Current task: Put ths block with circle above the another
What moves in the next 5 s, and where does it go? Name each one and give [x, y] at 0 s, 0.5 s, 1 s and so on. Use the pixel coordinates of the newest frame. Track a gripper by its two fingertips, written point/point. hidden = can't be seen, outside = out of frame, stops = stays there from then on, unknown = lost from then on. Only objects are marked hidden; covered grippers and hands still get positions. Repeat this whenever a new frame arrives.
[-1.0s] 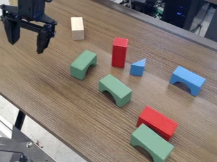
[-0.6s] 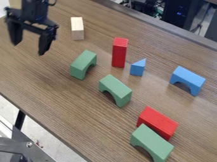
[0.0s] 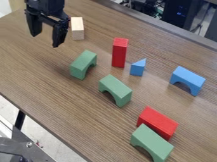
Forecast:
green arch block: [83, 64] [83, 64] [83, 64] [83, 64] [82, 64] [78, 63] [74, 54] [82, 39] [91, 25] [106, 39] [117, 57]
black robot gripper: [34, 36]/[55, 47] [48, 41]/[68, 53] [62, 48]/[80, 61] [69, 51]/[87, 63] [71, 54]/[89, 64] [70, 60]/[87, 66] [67, 53]/[83, 59] [73, 40]/[90, 41] [79, 27]/[97, 24] [97, 44]/[112, 37] [108, 63]/[122, 54]

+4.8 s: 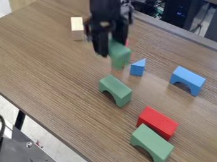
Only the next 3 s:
green arch block: [114, 52] [121, 66] [122, 70] [119, 71] [117, 73] [116, 76] [116, 77]
black robot gripper: [104, 56]/[119, 48] [114, 72]/[127, 62] [114, 77]/[128, 67] [112, 78]/[125, 68] [111, 79]/[124, 69] [110, 82]/[123, 72] [110, 83]/[123, 73]

